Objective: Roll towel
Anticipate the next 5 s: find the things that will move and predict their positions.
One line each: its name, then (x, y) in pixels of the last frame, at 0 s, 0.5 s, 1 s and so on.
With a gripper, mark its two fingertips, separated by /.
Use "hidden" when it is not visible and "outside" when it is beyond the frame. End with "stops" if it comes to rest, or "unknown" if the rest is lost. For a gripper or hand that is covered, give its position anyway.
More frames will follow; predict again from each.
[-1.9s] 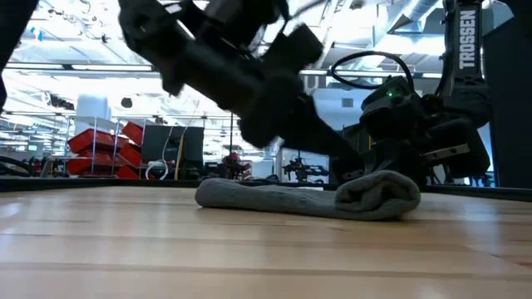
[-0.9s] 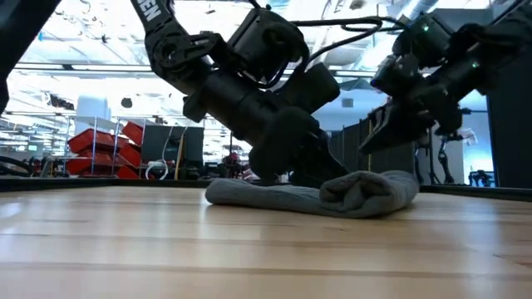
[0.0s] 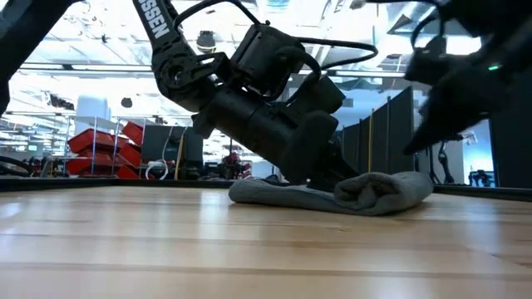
grey towel: (336, 194) (336, 194) (336, 194) (333, 193) (330, 192) (324, 190) (319, 190) (320, 191) (316, 190) (266, 182) (257, 186)
left gripper: (372, 188)/(365, 186) (388, 146)/(385, 143) (374, 165)/(371, 157) (372, 181)/(368, 173) (369, 190)/(364, 184) (361, 184)/(356, 180) (352, 190)/(347, 187) (352, 191)/(347, 188) (342, 182)/(338, 180) (307, 142)/(309, 139) (289, 157)/(293, 155)
right gripper: (403, 151)/(407, 154) (441, 168)/(447, 172) (430, 204)/(437, 211) (416, 196)/(423, 203) (401, 186)/(408, 194) (387, 179)/(395, 189) (380, 186)/(388, 194) (378, 196)/(387, 205) (378, 192)/(385, 201) (338, 168)/(344, 173) (320, 178)/(326, 183)

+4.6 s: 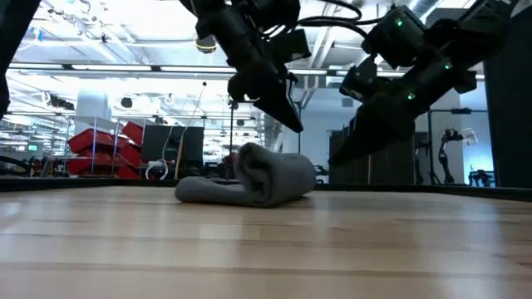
grey towel: (254, 180) (258, 187) (281, 188) (305, 189) (324, 190) (315, 189) (293, 184) (284, 182) (278, 180) (269, 182) (265, 182)
left gripper: (299, 133)/(303, 130) (287, 164)/(291, 161) (304, 168)/(308, 165) (321, 172)/(325, 169) (328, 179)/(331, 176) (331, 191)/(330, 188) (324, 191)/(321, 187) (293, 193)/(293, 189) (256, 196)/(260, 193) (261, 194)/(265, 191) (252, 166)/(256, 164)
right gripper: (327, 162)/(333, 166) (318, 182)/(324, 188) (342, 182)/(352, 189) (366, 182)/(379, 191) (385, 182)/(402, 192) (370, 181)/(380, 201) (339, 172)/(347, 187) (323, 164)/(330, 173) (310, 156)/(317, 161) (290, 165)/(297, 172) (282, 172)/(289, 178)

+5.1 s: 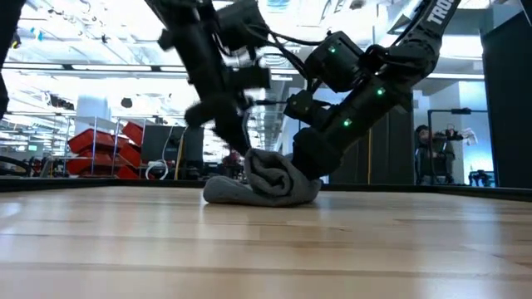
grey towel: (265, 182) (271, 184) (275, 187) (278, 187) (282, 186) (283, 186) (287, 185) (293, 185) (296, 183) (296, 179) (295, 174)
left gripper: (249, 159)/(254, 157) (265, 185)/(270, 181) (277, 196)/(283, 191) (285, 197)/(290, 192) (292, 158)/(297, 154) (279, 180)/(285, 176) (275, 188)/(282, 184) (276, 188)/(282, 184) (278, 186)/(284, 182) (284, 181)/(290, 175) (290, 176)/(295, 168)
right gripper: (281, 173)/(288, 179) (282, 178)/(289, 182) (283, 174)/(289, 180) (283, 168)/(288, 173) (333, 161)/(339, 165) (326, 188)/(332, 194) (324, 192)/(331, 198) (329, 187)/(335, 194) (328, 179)/(335, 186) (318, 166)/(326, 175) (308, 154)/(317, 164)

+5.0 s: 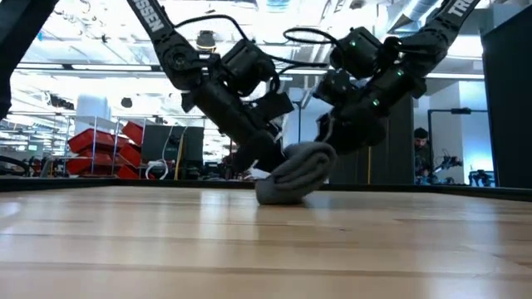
grey towel: (295, 174) (249, 179) (226, 180) (245, 182) (296, 183) (306, 174) (293, 168) (293, 168) (285, 169) (276, 167) (271, 178)
left gripper: (290, 176)/(295, 168) (258, 169)/(265, 164) (197, 179)/(209, 173) (200, 185)/(211, 182) (254, 186)/(260, 183) (271, 187)/(277, 184) (276, 186)/(282, 182) (275, 189)/(280, 184) (263, 189)/(269, 185) (288, 114)/(293, 110) (274, 164)/(280, 159)
right gripper: (308, 154)/(317, 164) (280, 157)/(287, 167) (259, 154)/(264, 159) (293, 162)/(298, 168) (333, 186)/(339, 195) (321, 158)/(330, 167) (306, 148)/(314, 157) (301, 159)/(308, 167) (287, 174)/(293, 182) (284, 176)/(291, 184) (282, 176)/(288, 184)

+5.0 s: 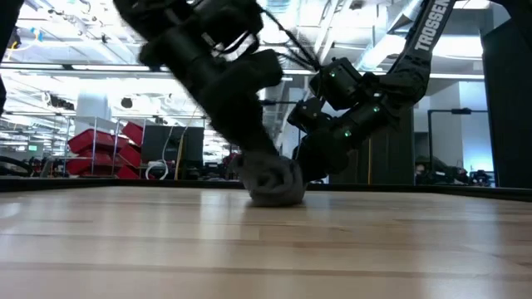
grey towel: (271, 178) (276, 187) (291, 191) (292, 191) (293, 192) (293, 192) (294, 192) (290, 188) (291, 187) (293, 186) (266, 181)
left gripper: (274, 164)/(280, 159) (284, 177)/(290, 174) (303, 180)/(308, 177) (303, 180)/(308, 177) (303, 180)/(308, 177) (303, 180)/(308, 177) (303, 181)/(308, 178) (302, 169)/(306, 166) (269, 156)/(271, 154) (276, 190)/(278, 185) (283, 184)/(285, 179)
right gripper: (282, 176)/(288, 184) (280, 175)/(287, 182) (279, 173)/(286, 178) (275, 172)/(281, 177) (266, 147)/(270, 151) (260, 152)/(265, 156) (283, 177)/(288, 183) (327, 163)/(332, 166) (325, 185)/(332, 191) (317, 185)/(324, 191) (307, 184)/(313, 191)

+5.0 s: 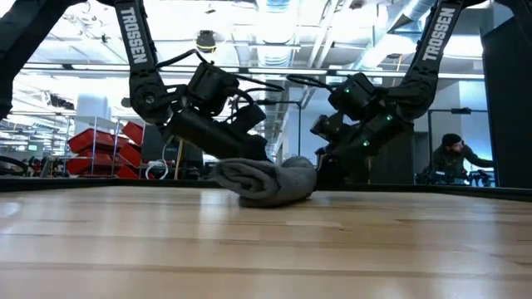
grey towel: (266, 181) (269, 182) (271, 182) (273, 183) (274, 183) (274, 183) (273, 184) (273, 184) (279, 185) (292, 188) (279, 185)
left gripper: (283, 184)/(285, 179) (284, 176)/(286, 171) (285, 168)/(287, 164) (277, 168)/(280, 165) (258, 181)/(261, 178) (249, 193)/(253, 189) (266, 188)/(269, 184) (263, 165)/(267, 161) (283, 136)/(287, 132) (297, 179)/(301, 175) (299, 164)/(303, 159)
right gripper: (307, 184)/(313, 191) (305, 186)/(312, 193) (304, 188)/(311, 194) (304, 189)/(312, 195) (307, 189)/(313, 196) (304, 186)/(311, 193) (297, 180)/(304, 187) (296, 164)/(301, 170) (282, 152)/(286, 155) (282, 175)/(288, 180) (298, 105)/(302, 110)

